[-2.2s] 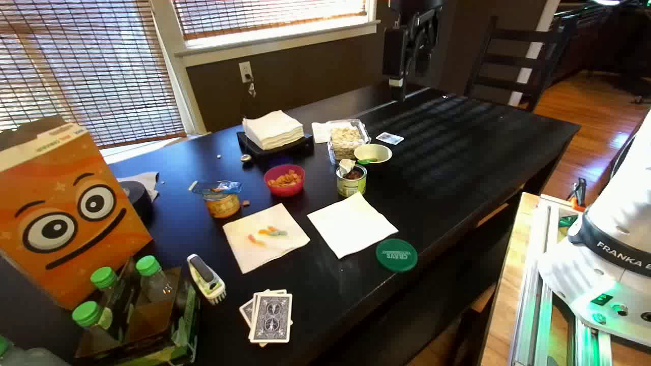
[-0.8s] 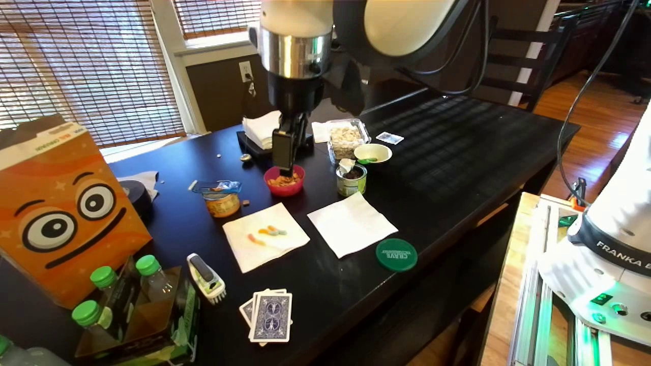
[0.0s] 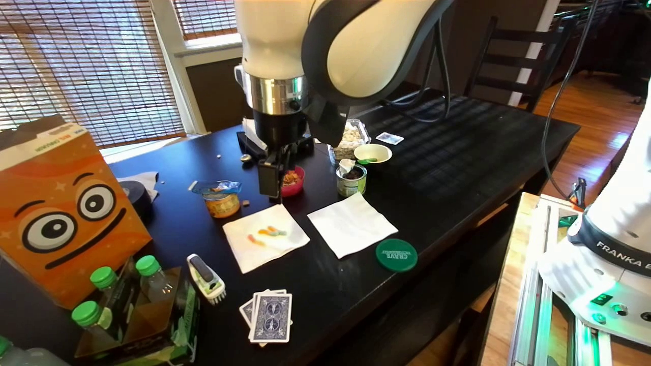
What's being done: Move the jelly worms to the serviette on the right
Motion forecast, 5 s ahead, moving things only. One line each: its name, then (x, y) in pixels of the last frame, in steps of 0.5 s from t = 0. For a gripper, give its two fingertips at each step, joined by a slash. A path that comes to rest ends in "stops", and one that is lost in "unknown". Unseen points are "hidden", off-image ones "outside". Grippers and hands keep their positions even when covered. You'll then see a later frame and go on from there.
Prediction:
gripper: (288, 168)/(275, 199) (276, 202)/(260, 234) (268, 216)/(250, 247) (262, 219)/(243, 248) (262, 223)/(243, 251) (261, 219)/(241, 246) (260, 225)/(244, 246) (257, 230)/(245, 246) (255, 232)/(246, 244) stops

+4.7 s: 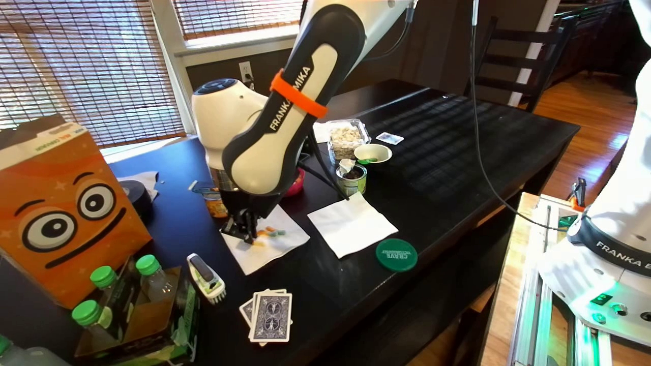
red and yellow jelly worm: (255, 241) (256, 241) (256, 241) (257, 241) (252, 234) (262, 218) (310, 222) (335, 228) stops
gripper: (252, 236)/(249, 241) (254, 232)/(246, 243) (253, 235)/(248, 241) (252, 238)/(251, 238) (245, 230)/(245, 231) (255, 212)/(254, 213) (304, 218)/(304, 218) (333, 222)/(332, 223) (336, 214)/(332, 218) (316, 200)/(297, 215) (280, 199)/(254, 223)

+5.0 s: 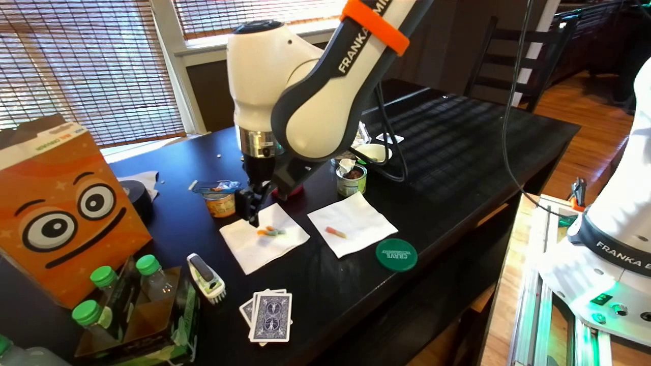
gripper: (280, 199)/(254, 223) (275, 208)/(255, 234) (275, 211)/(257, 237) (279, 213)/(263, 238) (279, 216)/(264, 239) (278, 219)/(266, 237) (276, 219)/(266, 236) (279, 220)/(269, 236) (277, 223)/(270, 233) stops

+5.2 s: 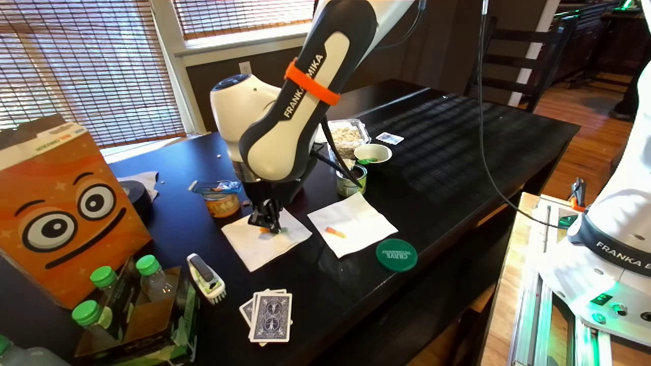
orange and blue jelly worm: (270, 230) (266, 218) (270, 211) (316, 224) (343, 222) (351, 223) stops
gripper: (276, 229)/(275, 230) (265, 220)/(264, 222) (276, 208)/(275, 209) (324, 224)/(323, 225) (350, 223)/(350, 224) (352, 217)/(351, 218) (349, 206)/(334, 219) (312, 189)/(287, 211) (292, 205)/(276, 230) (284, 209)/(272, 234) (280, 212)/(270, 236)

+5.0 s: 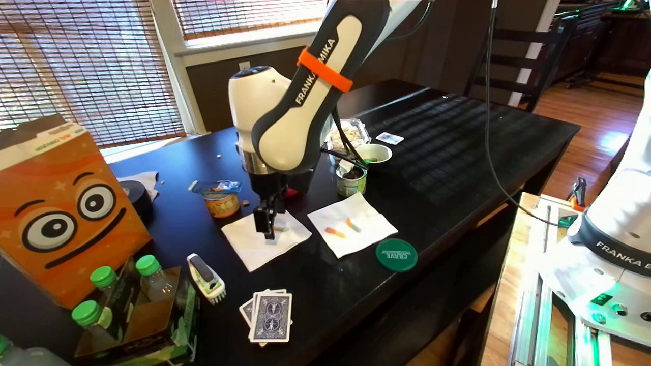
orange and green jelly worm: (278, 228) (278, 228) (278, 228) (278, 227) (278, 227) (277, 226) (278, 222) (283, 215) (288, 208) (315, 210) (341, 216)
gripper: (280, 212)/(270, 236) (281, 214)/(272, 235) (279, 220)/(275, 230) (278, 222)/(276, 227) (277, 224)/(276, 225) (276, 224)/(275, 224) (274, 223)/(274, 224) (269, 217)/(269, 217) (277, 205)/(276, 206) (313, 207)/(313, 208) (342, 214)/(341, 215)

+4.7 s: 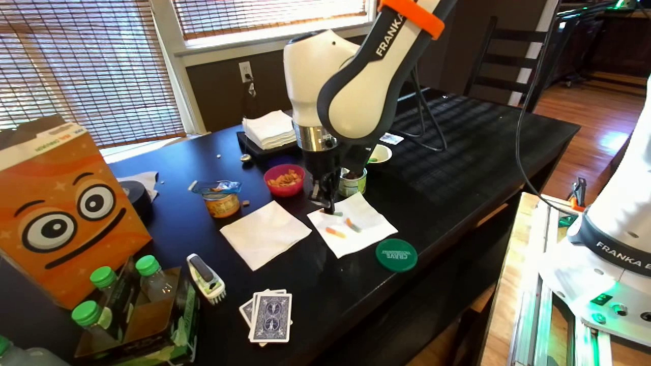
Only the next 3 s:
orange and green jelly worm: (333, 212) (348, 219) (348, 231) stops
gripper: (329, 210)/(329, 211) (346, 217)/(346, 217) (351, 212)/(344, 224) (353, 201)/(336, 223) (353, 194)/(334, 218) (364, 182)/(342, 206) (381, 172)/(356, 199)

